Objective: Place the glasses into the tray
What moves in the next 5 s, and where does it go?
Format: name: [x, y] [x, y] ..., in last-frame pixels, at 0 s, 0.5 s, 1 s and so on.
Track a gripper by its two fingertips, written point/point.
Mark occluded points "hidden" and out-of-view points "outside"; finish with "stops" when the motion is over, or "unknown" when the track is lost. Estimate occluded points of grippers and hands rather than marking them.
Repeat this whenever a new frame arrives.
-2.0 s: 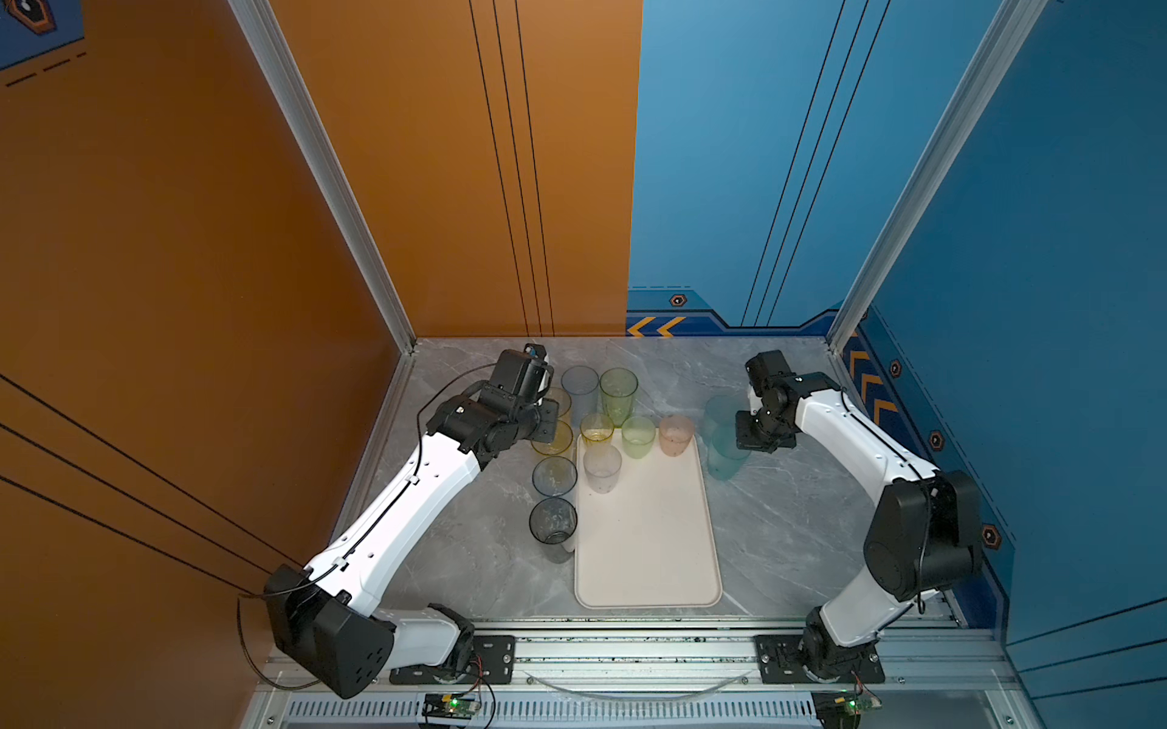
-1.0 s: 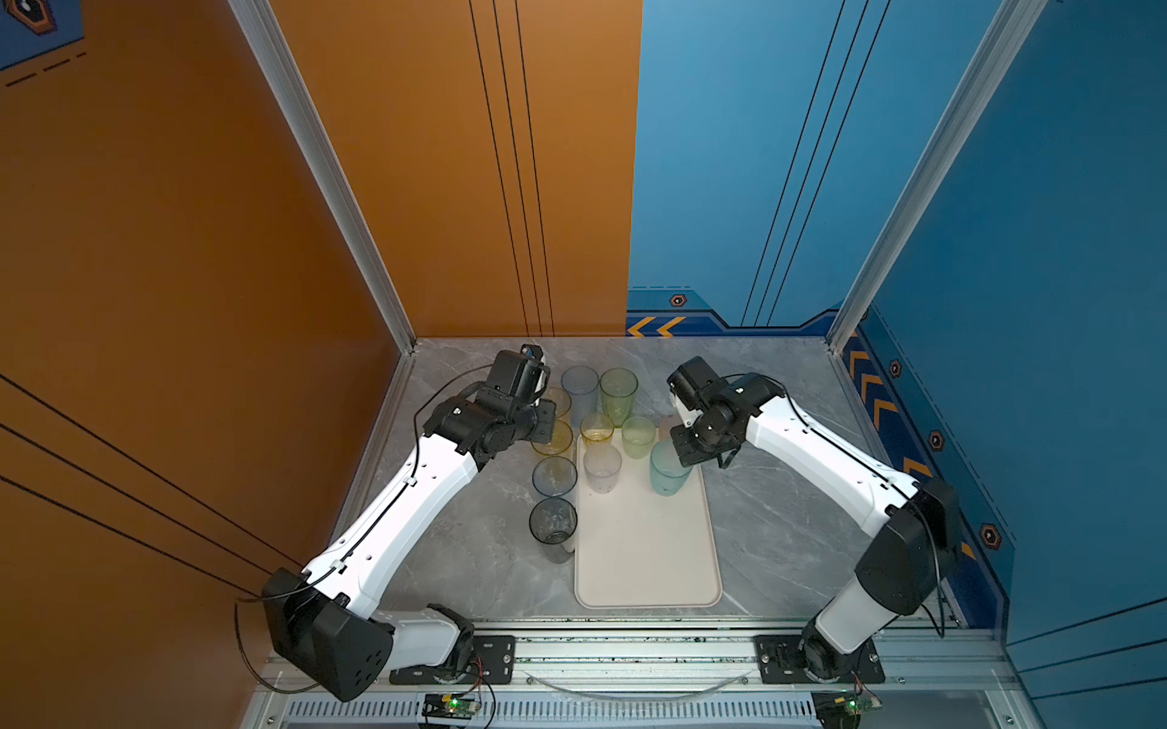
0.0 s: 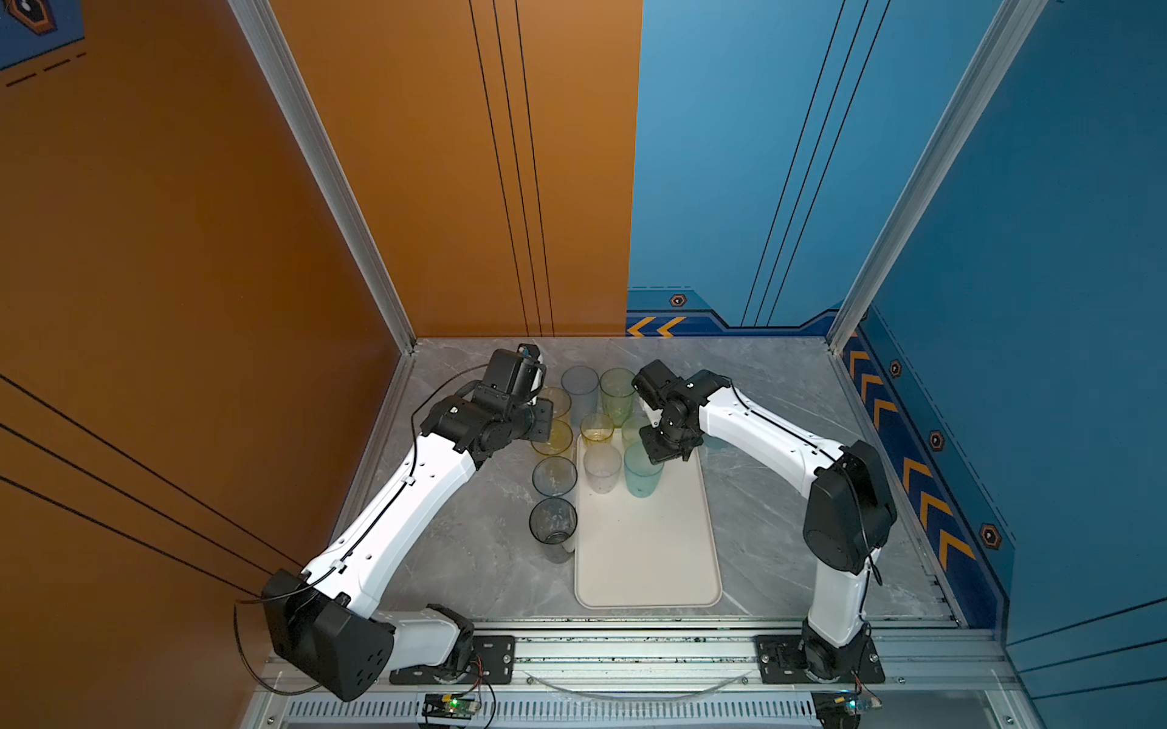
robot's right gripper: [661, 454]/[662, 453] [656, 450]/[658, 450] [655, 448]/[657, 448] [656, 446]/[658, 446] [655, 448]/[660, 446] [653, 446]/[663, 443] [668, 427]/[682, 424] [738, 410]/[752, 412] stops

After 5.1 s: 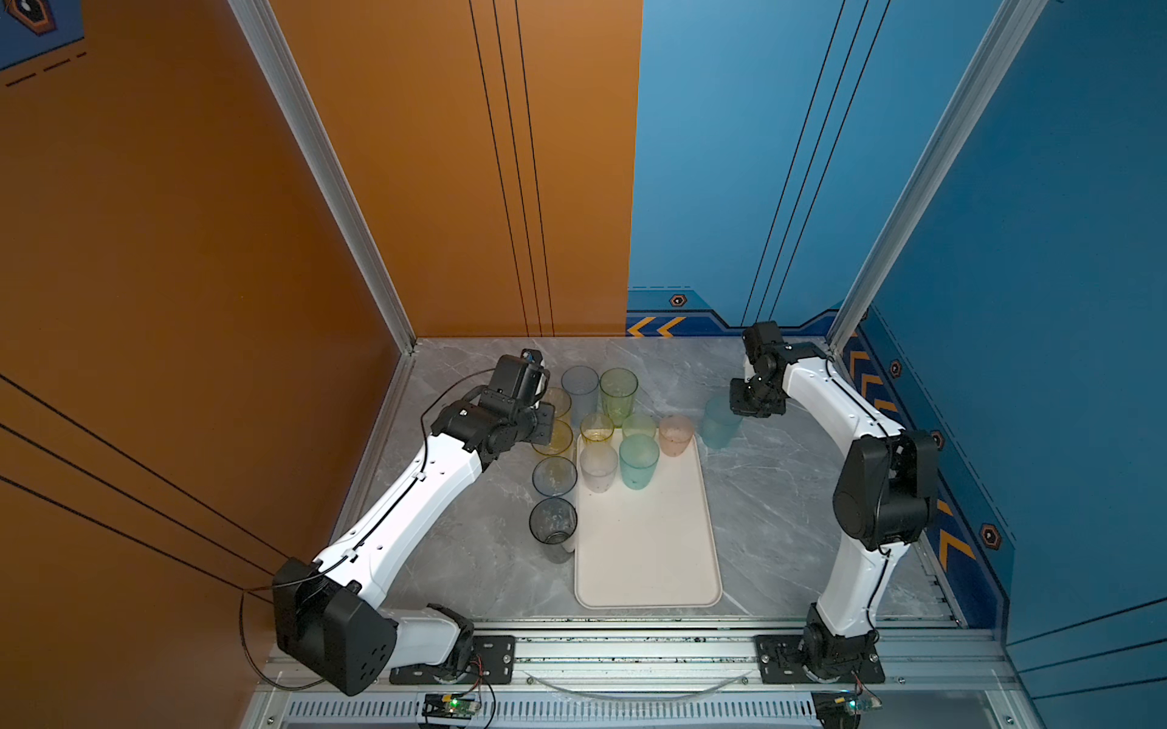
teal glass: [720, 421] [720, 421] [728, 416] [725, 426] [700, 457] [687, 465] stops
robot's left gripper: [533, 415]/[541, 416] [533, 414]/[541, 415] [530, 413]/[538, 414] [522, 415]/[530, 416] [519, 418]/[526, 418] [520, 421]/[527, 422] [518, 422]/[526, 422] [517, 423]/[525, 424] [514, 434]/[522, 435] [521, 449]/[529, 451] [520, 468]/[526, 469]
robot's right gripper: [741, 411]/[748, 412] [743, 414]/[744, 414] [747, 414]/[749, 414] [757, 411]/[758, 411] [724, 448]/[725, 448] [709, 455]/[710, 454] [704, 454]/[705, 454] [703, 448]/[704, 447] [702, 448]/[704, 447] [695, 449]/[707, 447] [707, 431]/[724, 431]

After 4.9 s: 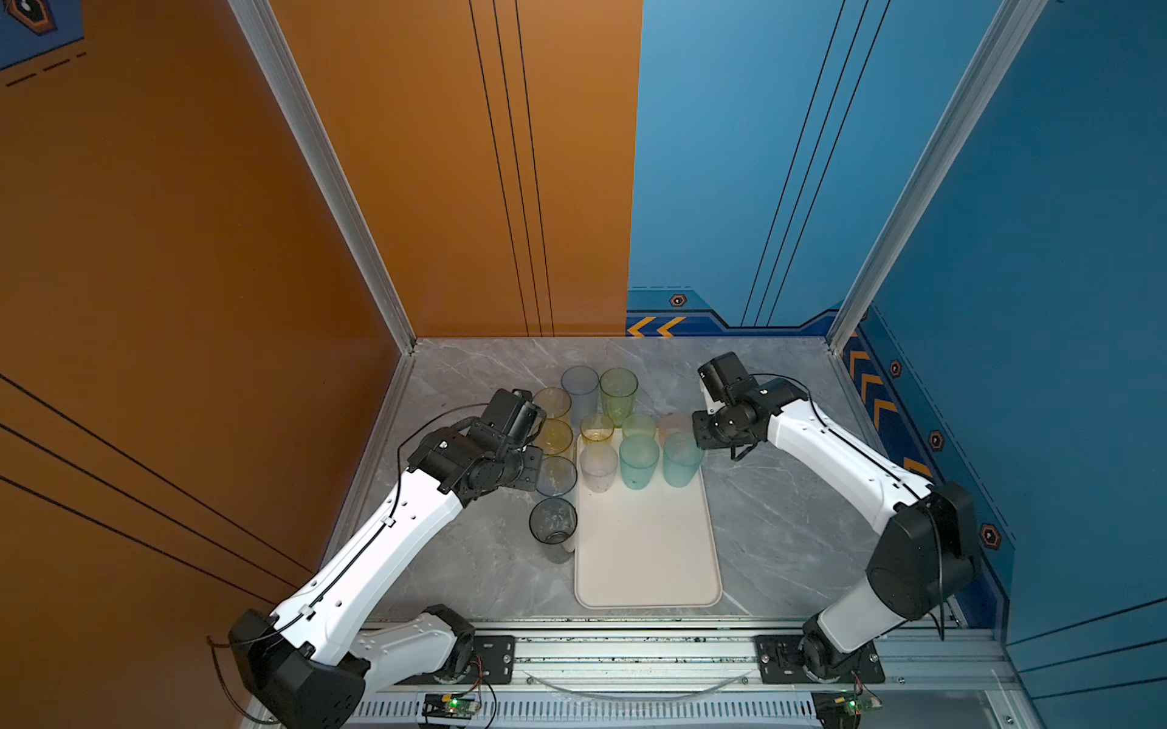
dark grey glass: [554, 529] [554, 529] [554, 529] [554, 529] [554, 529] [554, 529] [552, 530] [562, 527] [629, 506] [677, 492] [691, 489]
robot's left gripper: [519, 463]/[526, 465] [533, 496]/[541, 497] [531, 508]/[540, 509] [530, 513]/[539, 514] [527, 519]/[534, 520] [531, 519]/[533, 520] [530, 520]/[532, 520] [537, 517]/[539, 517] [609, 486]/[610, 487] [666, 467]/[667, 469] [681, 464]/[682, 466]
robot's right gripper: [699, 437]/[715, 436] [721, 431]/[738, 432] [720, 432]/[738, 432] [718, 433]/[735, 433] [718, 435]/[735, 435] [717, 436]/[734, 436] [715, 438]/[732, 438] [716, 438]/[733, 438] [729, 433]/[746, 435] [739, 431]/[757, 433] [745, 430]/[762, 432]

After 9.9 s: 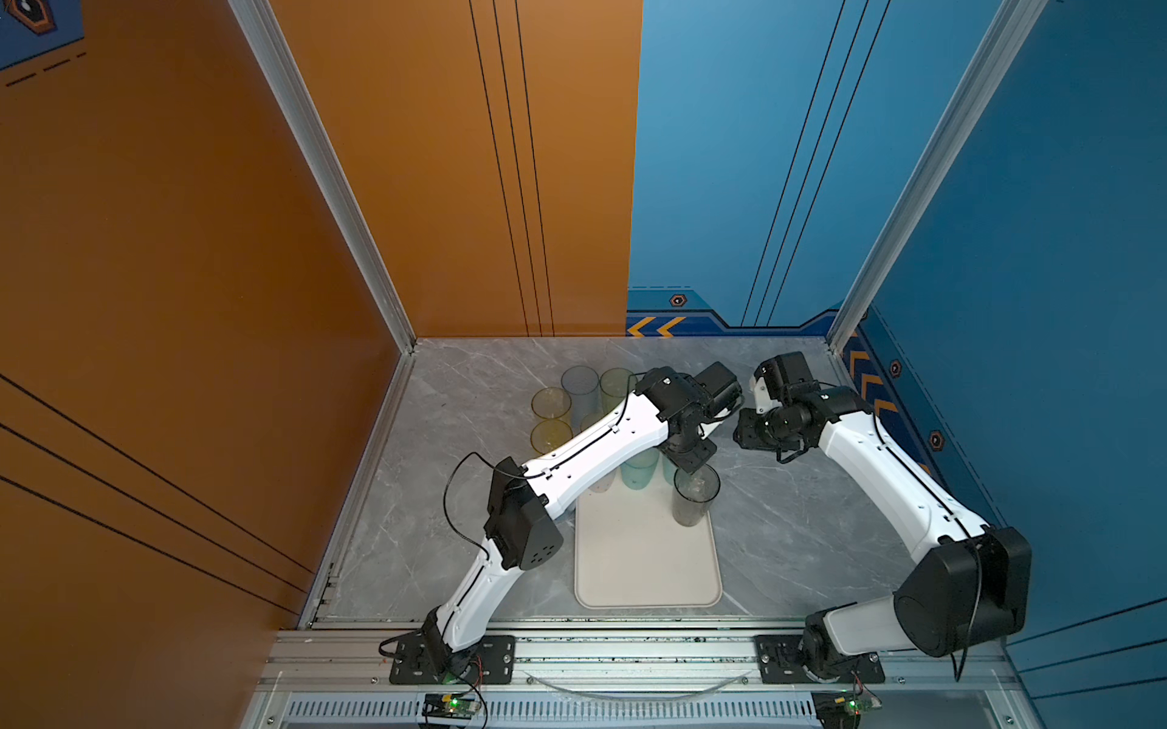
robot's left gripper: [683, 456]/[687, 460] [645, 432]/[649, 435] [552, 411]/[558, 413] [491, 424]/[500, 425] [480, 418]/[490, 418] [474, 418]/[484, 417] stops
robot's right gripper: [736, 437]/[754, 439] [739, 438]/[757, 440] [703, 412]/[721, 411] [610, 440]/[621, 434] [570, 467]/[579, 462] [568, 470]/[576, 465] [568, 464]/[576, 459] [568, 465]/[574, 461] stops

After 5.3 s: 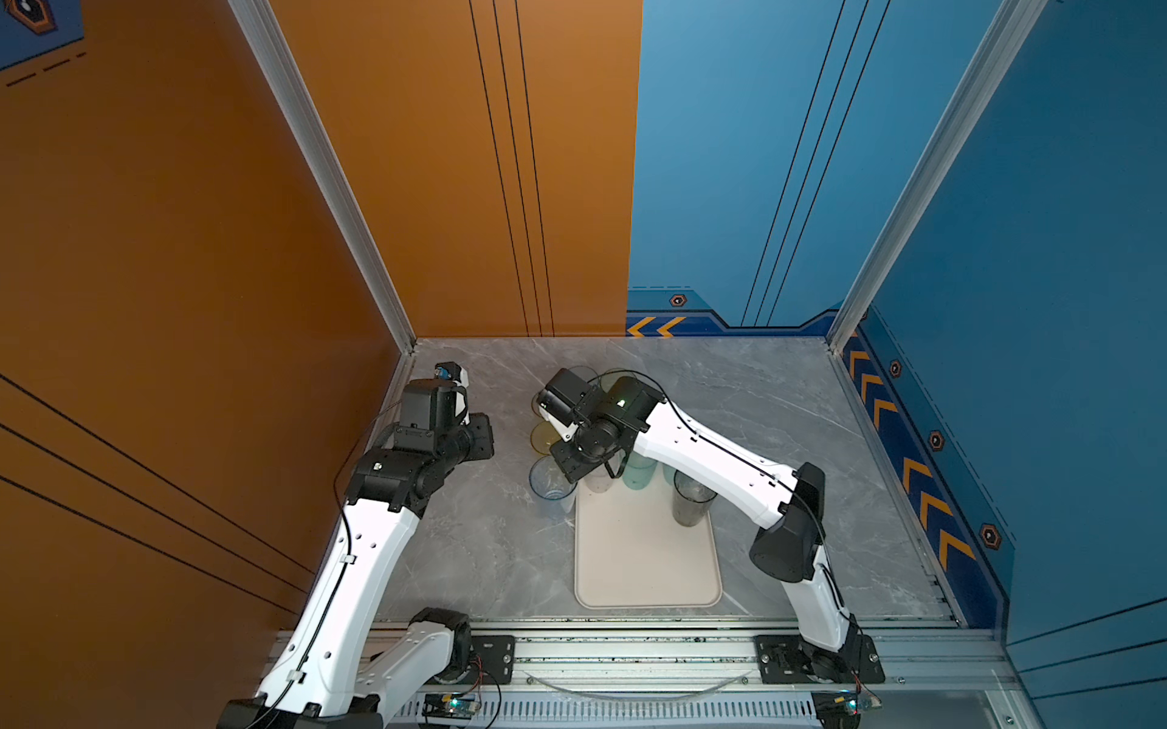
pale blue glass: [554, 487] [598, 489] [632, 491] [641, 488] stops
robot's left gripper: [476, 426]/[485, 425] [480, 428]/[489, 427] [490, 428]/[498, 427] [499, 423]/[508, 423] stops
robot's right gripper: [572, 463]/[573, 462] [619, 465]/[620, 464] [656, 468]/[657, 467] [660, 468]/[661, 467] [666, 467]/[667, 466] stops

